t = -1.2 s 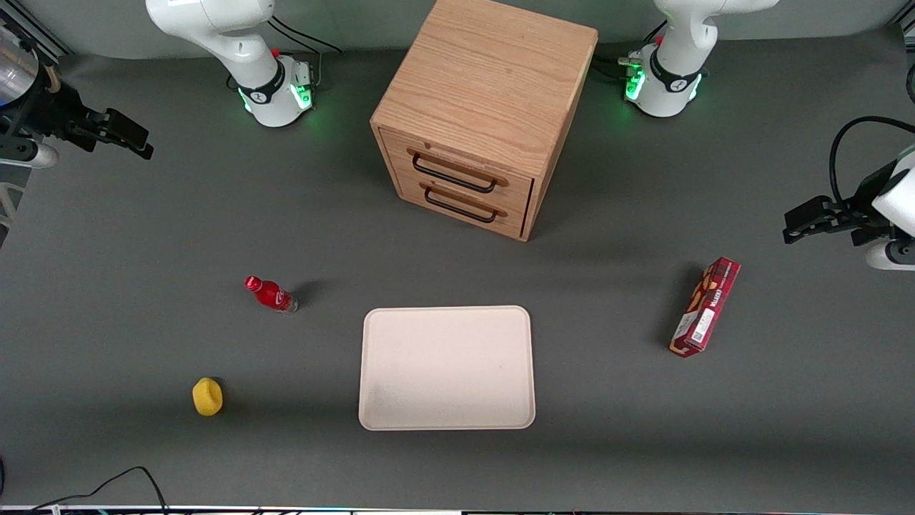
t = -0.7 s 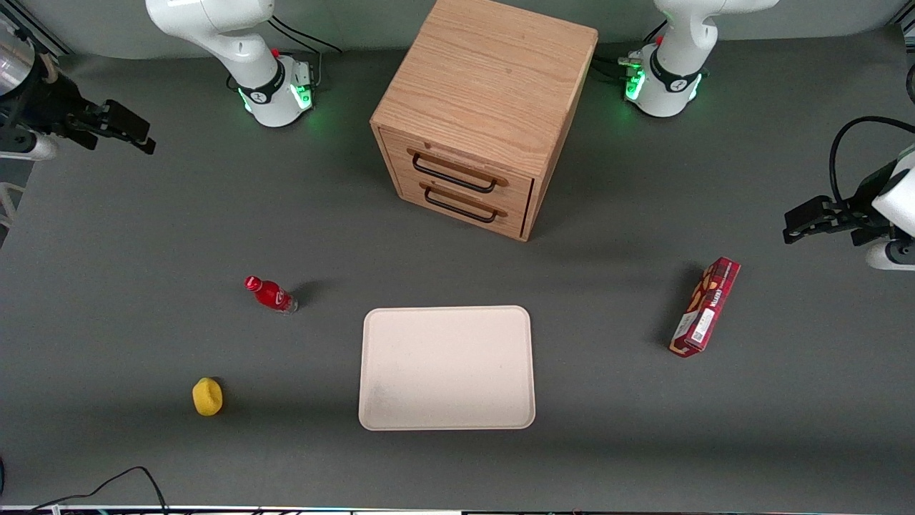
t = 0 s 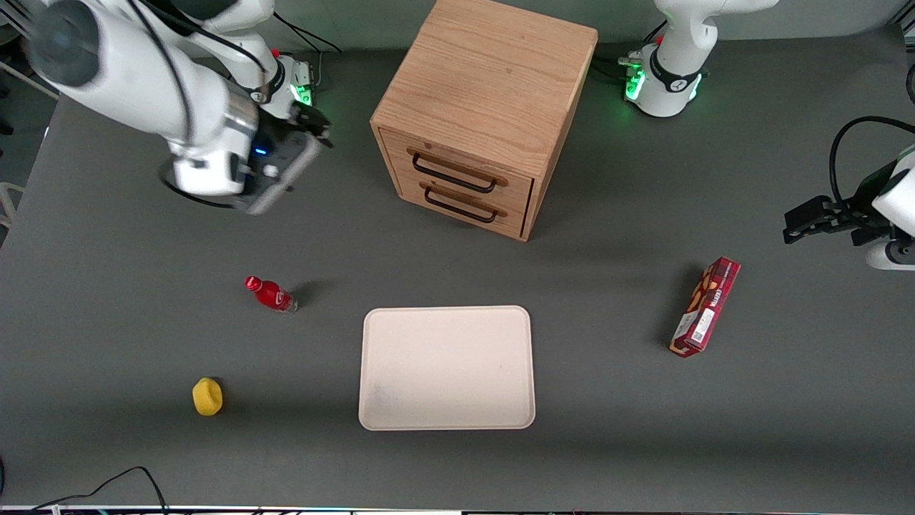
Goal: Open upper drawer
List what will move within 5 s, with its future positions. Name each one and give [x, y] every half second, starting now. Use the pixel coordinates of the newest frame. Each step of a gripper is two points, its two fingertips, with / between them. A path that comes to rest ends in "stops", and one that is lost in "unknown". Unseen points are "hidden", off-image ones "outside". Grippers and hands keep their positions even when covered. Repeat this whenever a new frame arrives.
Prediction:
wooden upper drawer with black handle: [476, 119] [476, 119] [476, 119] [476, 119] [470, 133] [457, 163] [445, 190] [434, 214] [430, 223] stops
gripper: [287, 184]/[325, 145] [395, 208]/[417, 166] [434, 216]/[454, 176] [448, 215]/[467, 176] [442, 234]/[461, 195] [420, 270]/[443, 233] [401, 297]/[426, 261] [380, 322]/[406, 286] [352, 340]/[382, 300] [237, 296]/[288, 269] [103, 195]/[159, 193]

